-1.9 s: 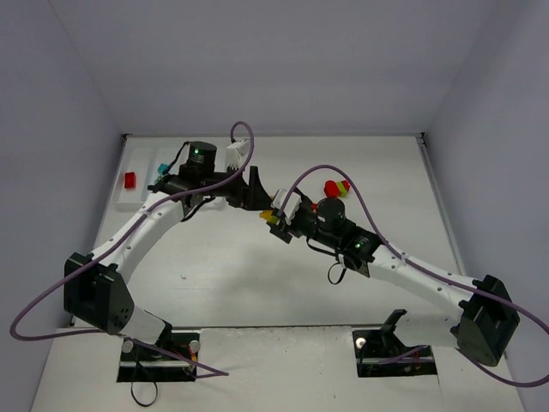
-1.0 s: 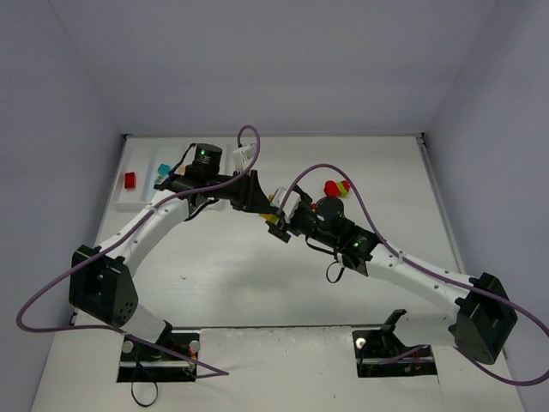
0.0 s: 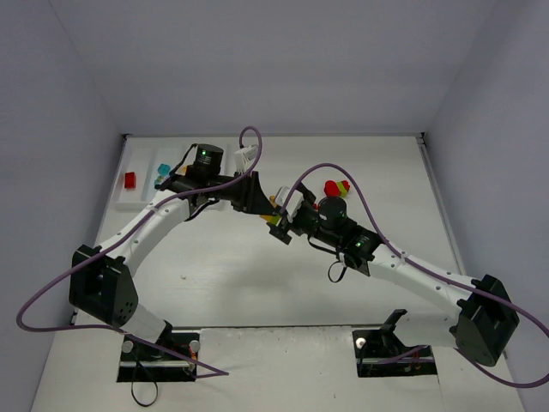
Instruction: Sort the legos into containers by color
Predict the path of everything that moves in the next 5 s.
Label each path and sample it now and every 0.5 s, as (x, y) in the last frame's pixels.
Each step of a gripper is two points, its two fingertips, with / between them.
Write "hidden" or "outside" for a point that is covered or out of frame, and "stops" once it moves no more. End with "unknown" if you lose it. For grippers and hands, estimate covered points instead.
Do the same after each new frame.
yellow lego brick: (269, 209) (268, 209) (268, 208) (266, 205) (247, 193) (197, 182) (181, 183) (179, 189) (179, 191) hidden hidden
long lime green lego brick: (275, 214) (275, 214) (276, 213) (278, 214) (293, 225) (293, 226) (293, 226) (293, 226) (292, 226) (289, 219) (287, 220)
robot's left gripper: (273, 211)/(276, 212) (272, 212)/(275, 213) (273, 212)/(275, 213) (273, 211)/(276, 212) (252, 198)/(255, 198) (200, 172)/(206, 171) (178, 184)/(184, 184) (176, 190)/(190, 188) (228, 178)/(248, 180) (267, 218)/(281, 220) (279, 221)/(292, 223)
robot's right gripper: (268, 222)/(281, 197) (269, 225)/(282, 199) (267, 224)/(281, 198) (269, 221)/(279, 203) (286, 234)/(296, 218) (286, 233)/(297, 217) (286, 234)/(297, 218) (286, 235)/(296, 219) (285, 236)/(295, 219) (281, 229)/(291, 211) (279, 231)/(289, 213)

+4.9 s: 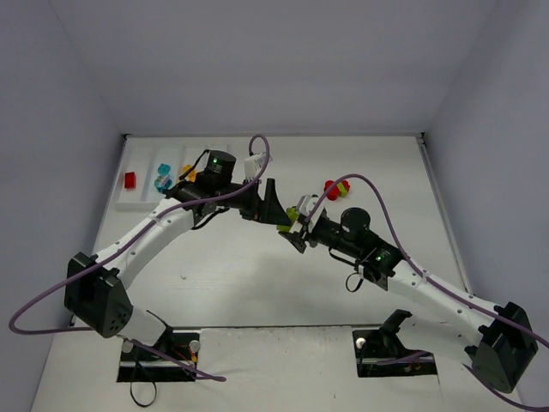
long lime green lego brick: (287, 220) (287, 218) (265, 185) hidden (211, 163) stops
red lego brick: hidden hidden (307, 209) (307, 209) (307, 209) (307, 209) (307, 209) hidden (286, 219) stops
rounded yellow lego with orange print: hidden hidden (309, 216) (309, 216) (309, 216) (309, 216) (309, 216) hidden hidden hidden (295, 228)
small teal lego brick: hidden hidden hidden hidden hidden (311, 223) (311, 223) hidden hidden hidden (305, 236)
robot's left gripper: (278, 219)/(291, 222) (287, 226)/(291, 227) (256, 188)/(261, 190) (210, 152)/(216, 152) (208, 164)/(221, 164) (196, 146)/(221, 144) (186, 183)/(213, 180) (192, 191)/(217, 188) (208, 188)/(230, 188) (252, 202)/(270, 208) (275, 217)/(293, 222)
robot's right gripper: (279, 231)/(289, 213) (279, 231)/(288, 213) (285, 224)/(300, 207) (293, 228)/(311, 216) (298, 228)/(316, 220) (304, 212)/(332, 207) (297, 215)/(323, 210) (296, 218)/(319, 215) (297, 228)/(311, 222) (283, 230)/(295, 213) (282, 237)/(292, 218)

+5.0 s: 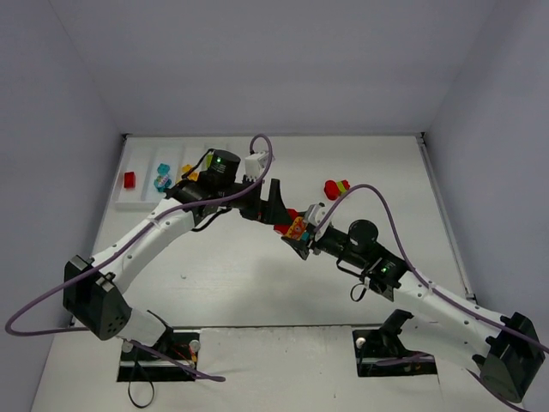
red lego brick: (286, 221) (277, 218) (202, 186) (145, 169) (137, 165) stops
rounded yellow lego with orange print: (295, 228) (295, 229) (294, 231) (292, 234) (290, 238) (289, 239) (284, 226) (281, 218) (280, 214) stops
robot's left gripper: (275, 217)/(293, 222) (286, 220)/(290, 221) (212, 178)/(218, 178) (128, 164)/(134, 162) (132, 155)/(141, 154) (138, 160)/(157, 155) (239, 171)/(256, 171) (268, 202)/(282, 206) (272, 210)/(285, 217) (276, 210)/(282, 213) (278, 212)/(286, 216)
robot's right gripper: (282, 237)/(292, 218) (282, 237)/(292, 219) (283, 241)/(292, 223) (281, 242)/(291, 225) (279, 248)/(287, 231) (278, 249)/(287, 232) (275, 236)/(284, 218) (271, 226)/(280, 207) (269, 222)/(278, 203) stops

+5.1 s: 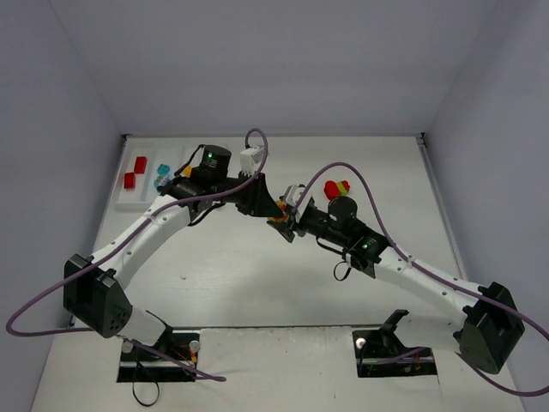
rounded yellow lego with orange print: (278, 211) (279, 216) (276, 214) (277, 214) (276, 214) (246, 191) (206, 167) (186, 156) (189, 157) (189, 155) hidden
robot's left gripper: (280, 214)/(283, 215) (279, 217)/(282, 219) (276, 214)/(280, 216) (277, 214)/(281, 216) (277, 212)/(280, 214) (243, 189)/(247, 190) (186, 165)/(192, 164) (186, 152)/(192, 152) (185, 154)/(201, 153) (218, 137)/(238, 139) (265, 204)/(279, 208)
robot's right gripper: (267, 221)/(276, 202) (267, 226)/(283, 196) (273, 232)/(289, 203) (277, 226)/(289, 206) (278, 222)/(286, 210) (286, 228)/(293, 216) (285, 231)/(292, 220) (282, 234)/(289, 222) (282, 236)/(288, 225) (281, 232)/(287, 219) (278, 219)/(284, 206)

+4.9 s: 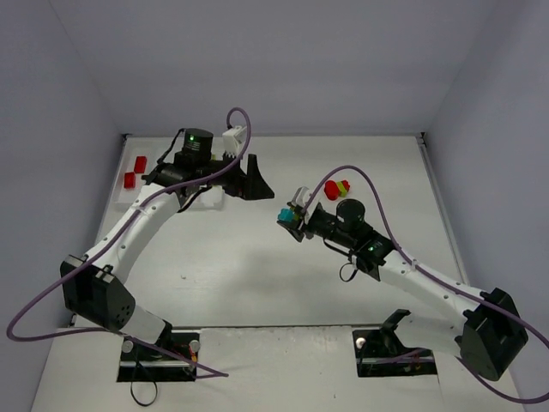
small teal lego brick: (286, 215) (286, 213) (283, 215) (283, 218) (282, 217) (280, 216) (279, 215) (247, 195) (177, 181) (150, 189) (152, 197)
robot's left gripper: (261, 190)/(274, 195) (275, 211)/(287, 217) (281, 211)/(291, 217) (284, 212)/(288, 214) (282, 214)/(286, 216) (280, 212)/(284, 214) (278, 211)/(282, 213) (248, 191)/(252, 191) (171, 180)/(177, 179) (148, 186)/(153, 184) (147, 189)/(164, 181)
robot's right gripper: (278, 220)/(285, 208) (276, 218)/(283, 205) (274, 221)/(280, 208) (273, 225)/(282, 204) (273, 228)/(286, 201) (277, 225)/(286, 207) (278, 223)/(285, 211) (281, 231)/(288, 219) stops

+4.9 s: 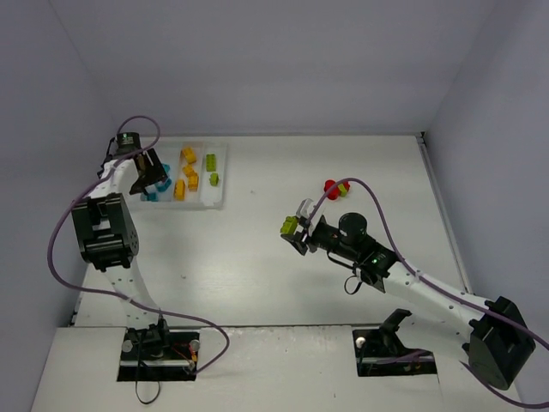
short lime green lego brick: (289, 226) (291, 224) (292, 223) (291, 223) (271, 209) (232, 188) (211, 185) (210, 191) (210, 191) hidden hidden
robot's left gripper: (146, 189)/(163, 181) (231, 174)/(248, 175) (275, 210)/(290, 218) (284, 220)/(297, 226) (284, 217)/(289, 219) (219, 177)/(224, 177) (210, 189)/(215, 189) (204, 186)/(220, 186) (206, 170)/(227, 171) (209, 193)/(230, 197) (208, 192)/(229, 196)
robot's right gripper: (282, 235)/(288, 223) (284, 233)/(290, 220) (284, 232)/(290, 219) (283, 232)/(289, 219) (281, 233)/(291, 215) (288, 225)/(305, 208) (297, 219)/(316, 206) (301, 215)/(328, 204) (328, 198)/(350, 197) (334, 178)/(351, 177) (329, 172)/(332, 172)

